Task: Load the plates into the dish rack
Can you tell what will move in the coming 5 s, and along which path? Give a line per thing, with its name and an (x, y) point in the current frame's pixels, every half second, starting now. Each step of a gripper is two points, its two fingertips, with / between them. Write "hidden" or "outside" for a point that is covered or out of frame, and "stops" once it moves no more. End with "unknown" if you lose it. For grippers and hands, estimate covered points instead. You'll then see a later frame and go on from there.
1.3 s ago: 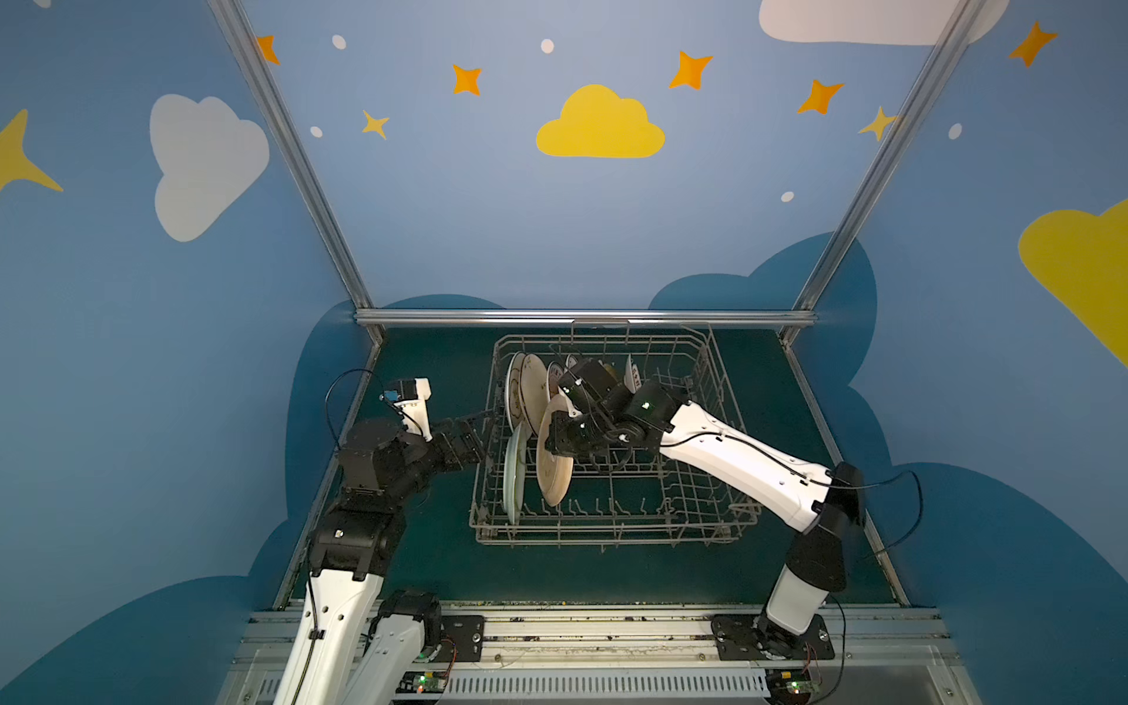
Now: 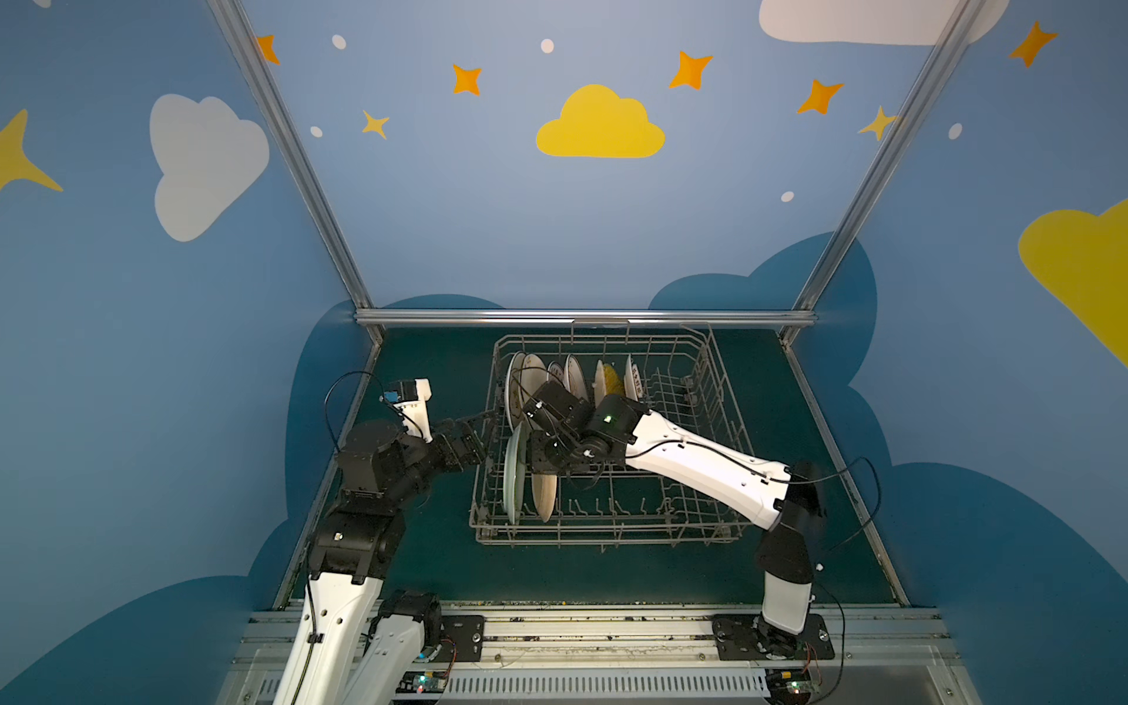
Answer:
left gripper: (499, 412)/(502, 437) (499, 412)/(502, 437) (499, 412)/(502, 437) (499, 412)/(503, 437) (500, 412)/(504, 437) (487, 409)/(491, 431) (465, 404)/(470, 422) (443, 399)/(448, 413) (442, 419)/(448, 433) (451, 433)/(458, 449) (462, 428)/(469, 448)
right gripper: (538, 460)/(550, 464) (533, 469)/(545, 471) (528, 471)/(541, 472) (528, 466)/(541, 468) (528, 459)/(544, 462) (581, 441)/(596, 440) (667, 416)/(681, 407) (753, 391)/(766, 373) (759, 417)/(769, 398) (752, 445)/(760, 427) (753, 451)/(760, 435)

